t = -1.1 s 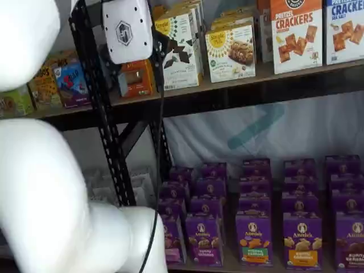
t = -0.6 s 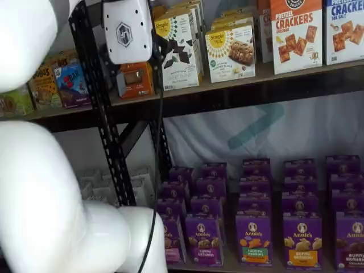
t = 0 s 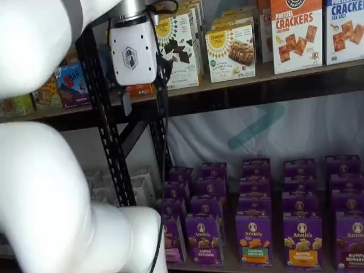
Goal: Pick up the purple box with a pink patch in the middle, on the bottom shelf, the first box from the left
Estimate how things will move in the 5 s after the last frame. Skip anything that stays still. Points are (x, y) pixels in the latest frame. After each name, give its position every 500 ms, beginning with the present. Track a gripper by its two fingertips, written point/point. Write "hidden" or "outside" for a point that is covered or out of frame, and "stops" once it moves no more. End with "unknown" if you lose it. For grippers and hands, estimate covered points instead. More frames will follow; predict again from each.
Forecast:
gripper: (129, 111)/(160, 109) (132, 128)/(161, 127) (139, 148)/(167, 147) (148, 170)/(175, 170) (157, 190)/(182, 189) (163, 207)/(187, 207) (169, 217)/(193, 217) (169, 219)/(192, 219) (166, 219)/(188, 220) (160, 221)/(181, 222) (156, 220)/(176, 221)

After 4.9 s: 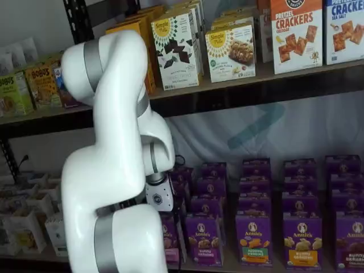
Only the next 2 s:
gripper: (157, 221)/(177, 221) (158, 217)/(177, 218) (162, 215)/(181, 216) (164, 215)/(183, 215) (163, 212)/(182, 213)

